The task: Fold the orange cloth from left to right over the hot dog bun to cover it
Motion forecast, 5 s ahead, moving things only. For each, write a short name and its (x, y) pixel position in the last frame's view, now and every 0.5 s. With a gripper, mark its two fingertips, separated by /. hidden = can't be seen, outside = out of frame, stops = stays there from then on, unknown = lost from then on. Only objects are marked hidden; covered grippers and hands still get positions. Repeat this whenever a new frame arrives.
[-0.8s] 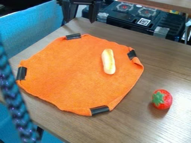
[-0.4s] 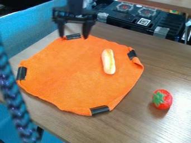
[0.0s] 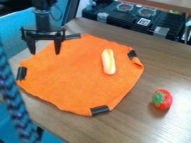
orange cloth: (80, 75) (80, 75) (80, 75) (80, 75) (80, 75) (80, 75) (79, 76) (83, 76) (90, 74) (97, 70) (101, 65)
black robot gripper: (33, 55)/(57, 55) (21, 67)/(45, 65) (11, 78)/(36, 74) (9, 79)/(34, 76) (7, 80)/(31, 77) (12, 80)/(31, 78) (20, 77)/(30, 77) (37, 69)/(44, 68) (68, 60)/(74, 59) (99, 53)/(104, 51) (114, 51)/(119, 49)

